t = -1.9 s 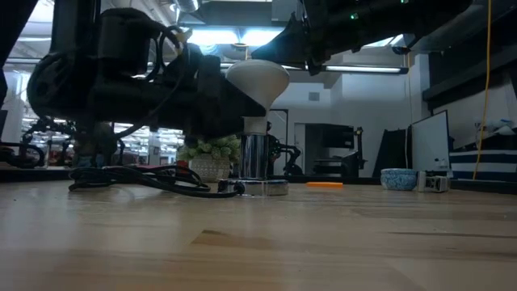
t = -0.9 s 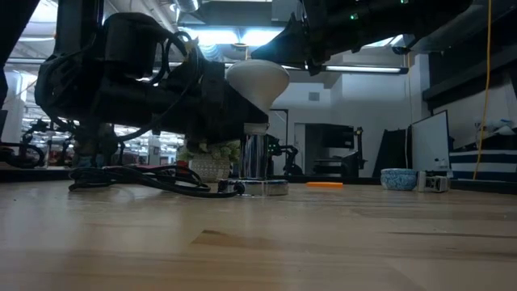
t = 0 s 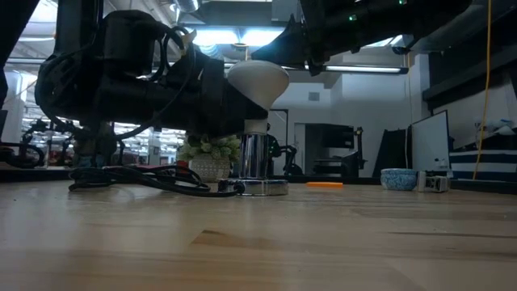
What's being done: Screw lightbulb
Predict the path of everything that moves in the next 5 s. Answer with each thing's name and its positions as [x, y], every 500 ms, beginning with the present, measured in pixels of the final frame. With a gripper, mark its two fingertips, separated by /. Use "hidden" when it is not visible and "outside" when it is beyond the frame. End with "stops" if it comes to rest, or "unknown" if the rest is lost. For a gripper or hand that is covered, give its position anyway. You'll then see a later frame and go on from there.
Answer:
black power cord with switch: [145, 179] [145, 179] [145, 179] [147, 179] [149, 179] [149, 179] [149, 179] [150, 180] [147, 180] [153, 184] [161, 187]
robot's right gripper: [254, 69]/[255, 69] [254, 66]/[254, 66] [256, 50]/[256, 50] [257, 45]/[258, 45] [259, 38]/[259, 38] [266, 30]/[266, 31] [276, 127]/[276, 127] [278, 181]/[278, 180] [279, 180]/[279, 180] [282, 175]/[283, 175] [289, 147]/[289, 147]

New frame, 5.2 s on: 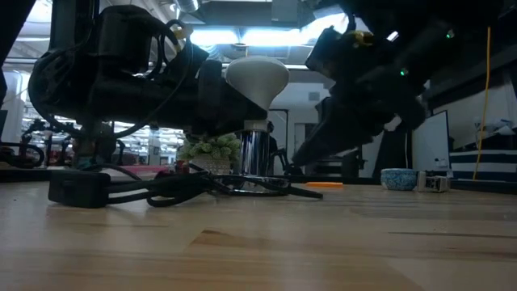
black power cord with switch: [161, 187] [179, 189] [212, 192] [254, 194] [248, 195] [246, 194] [252, 192] [275, 190] [310, 186] [322, 181] [335, 182]
robot's right gripper: [294, 149]/[294, 149] [289, 184]/[289, 184] [284, 178]/[284, 178] [280, 173]/[280, 173] [292, 163]/[293, 162] [291, 121]/[291, 121] [277, 132]/[277, 132] [296, 181]/[295, 181] [297, 178]/[297, 178] [292, 172]/[292, 172] [295, 137]/[296, 137]

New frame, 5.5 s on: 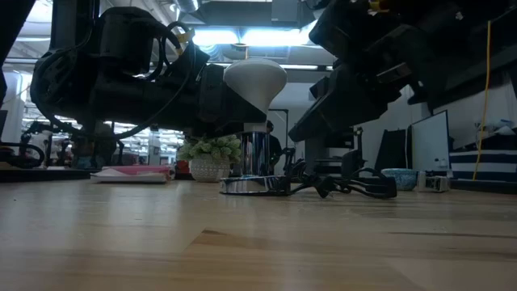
black power cord with switch: [347, 184] [343, 183] [294, 180] [247, 178] [239, 178] [239, 178] [237, 178] [228, 179] stops
robot's right gripper: [290, 122]/[290, 122] [287, 162]/[287, 162] [279, 164]/[279, 164] [289, 161]/[289, 161] [288, 155]/[288, 155] [276, 155]/[276, 155] [282, 176]/[282, 176] [285, 164]/[285, 163] [280, 141]/[280, 141] [264, 158]/[264, 158] [269, 173]/[269, 173]

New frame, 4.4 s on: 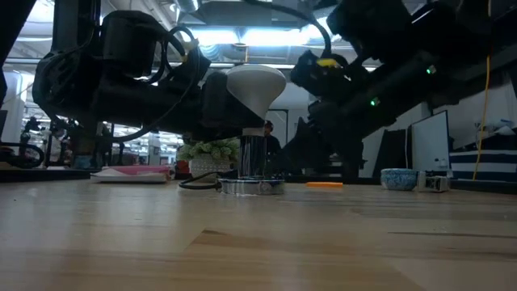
black power cord with switch: [228, 179] [228, 179] [218, 180] [194, 179] [154, 179] [145, 179] [143, 179] [147, 180] [169, 184] [175, 188] [174, 188]
robot's right gripper: [265, 156]/[265, 156] [265, 169]/[265, 169] [276, 174]/[277, 174] [283, 171]/[283, 170] [282, 153]/[283, 153] [258, 129]/[258, 129] [250, 157]/[250, 157] [267, 183]/[268, 183] [291, 174]/[291, 174] [288, 162]/[288, 162] [278, 135]/[278, 134]

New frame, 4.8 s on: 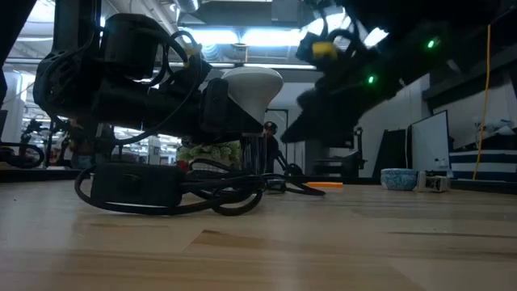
black power cord with switch: [174, 188] [174, 188] [196, 186] [218, 185] [236, 184] [237, 184] [246, 184] [286, 181] [326, 178] [324, 154] [311, 133]
robot's right gripper: [283, 129]/[283, 128] [282, 171]/[282, 171] [283, 180]/[283, 180] [285, 176]/[285, 176] [282, 149]/[282, 149] [269, 133]/[269, 133] [278, 171]/[278, 171] [298, 177]/[298, 176] [294, 167]/[294, 167] [287, 141]/[287, 141] [279, 102]/[279, 102]

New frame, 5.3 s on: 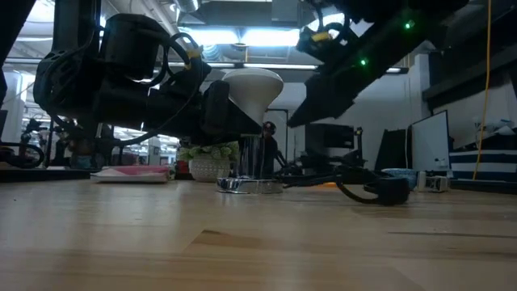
black power cord with switch: [349, 179] [349, 181] [354, 180] [357, 180] [361, 179] [364, 179] [364, 179] [364, 179] [364, 179] stops
robot's right gripper: [290, 115]/[290, 115] [292, 124]/[292, 124] [308, 151]/[308, 151] [296, 144]/[297, 144] [289, 131]/[289, 131] [273, 167]/[273, 167] [269, 177]/[270, 177] [276, 178]/[277, 178] [282, 177]/[282, 177] [282, 168]/[282, 168] [271, 142]/[272, 143]

